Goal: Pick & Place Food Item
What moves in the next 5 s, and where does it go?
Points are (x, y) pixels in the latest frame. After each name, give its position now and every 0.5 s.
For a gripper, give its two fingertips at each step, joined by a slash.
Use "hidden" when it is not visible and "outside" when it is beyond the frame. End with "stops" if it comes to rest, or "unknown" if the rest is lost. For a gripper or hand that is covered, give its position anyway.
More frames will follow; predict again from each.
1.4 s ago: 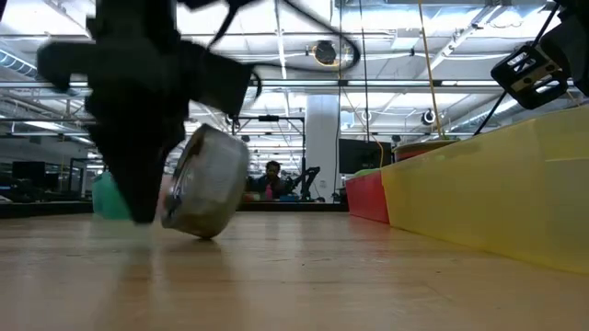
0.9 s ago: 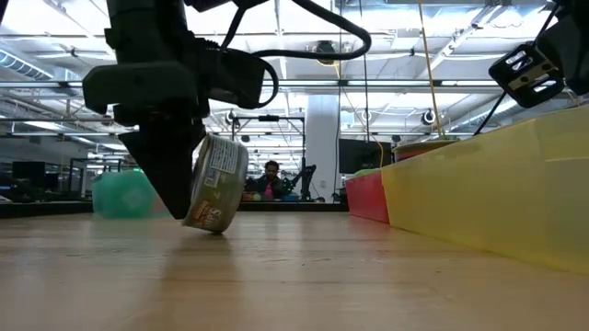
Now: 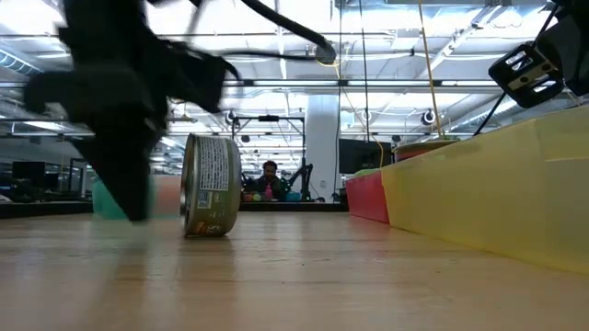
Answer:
tin can with green label: (211, 185) (211, 185) (211, 185) (217, 177) (231, 158) (280, 141) (380, 127) (479, 113) (531, 123) (510, 168) (506, 177)
robot's left gripper: (132, 220)/(132, 220) (178, 88)/(173, 78) (239, 93)/(200, 79) (236, 145)/(187, 146) (225, 174)/(191, 177) (341, 40)/(344, 13) (486, 18)/outside (520, 98)/(542, 69) (520, 100)/(552, 69) (500, 100)/(545, 49) (394, 14)/outside
robot's right gripper: (575, 100)/(572, 101) (575, 99)/(572, 101) (575, 99)/(572, 101) (555, 104)/(552, 105) (551, 106)/(548, 107) (538, 33)/(536, 34) outside outside outside outside (527, 9)/(524, 11)

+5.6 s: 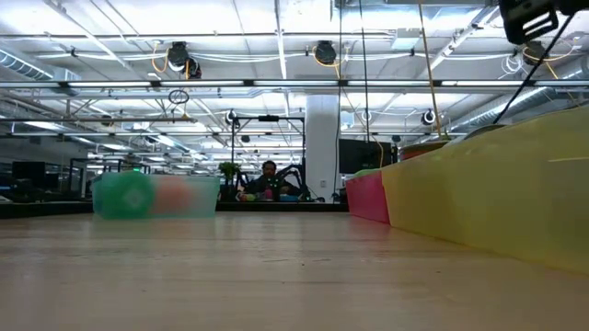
tin can with green label: (506, 177) (506, 177) (514, 139) (525, 81) hidden hidden hidden hidden hidden hidden hidden
robot's left gripper: outside outside (245, 6)/outside (246, 10)/outside (249, 18)/outside (251, 15)/outside (251, 15)/outside (251, 15)/outside outside (173, 25)/outside (155, 86)/(147, 62)
robot's right gripper: outside (509, 138)/(471, 148) (513, 168)/(486, 172) outside outside outside outside outside outside outside (502, 7)/(481, 28)

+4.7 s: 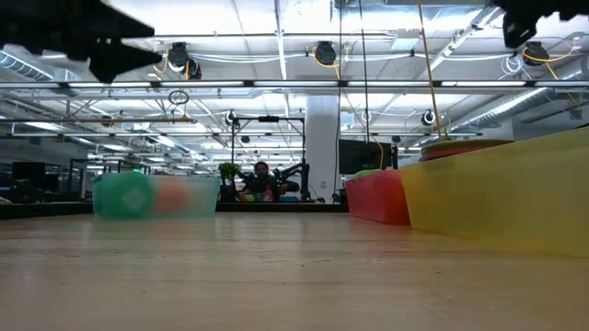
robot's left gripper: (164, 51)/(155, 24) (155, 92)/(148, 70) (156, 98)/(150, 79) (155, 101)/(149, 89) stops
robot's right gripper: outside (483, 35)/(471, 51) (462, 68)/(460, 79) (464, 86)/(457, 94) (466, 98)/(458, 102) stops

